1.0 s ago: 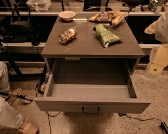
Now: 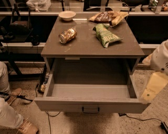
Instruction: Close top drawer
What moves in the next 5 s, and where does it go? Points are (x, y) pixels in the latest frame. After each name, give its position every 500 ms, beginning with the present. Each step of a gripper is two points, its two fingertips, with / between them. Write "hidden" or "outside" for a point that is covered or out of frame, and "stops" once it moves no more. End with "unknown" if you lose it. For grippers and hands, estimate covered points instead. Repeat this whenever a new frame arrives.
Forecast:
grey top drawer with black handle: (92, 85) (92, 85) (92, 85) (92, 84) (91, 82) (91, 80) (91, 76) (91, 72) (91, 66) (91, 65) (91, 65)
robot gripper with yellow fingers: (143, 102)/(143, 62) (132, 116)/(136, 89) (123, 122)/(126, 110) (118, 120)/(120, 110) (113, 117)/(115, 110) (109, 114)/(111, 109) (110, 109)/(112, 104) (113, 92)/(115, 88) (113, 83)/(115, 80) (113, 78)/(115, 75) (117, 81)/(119, 78)

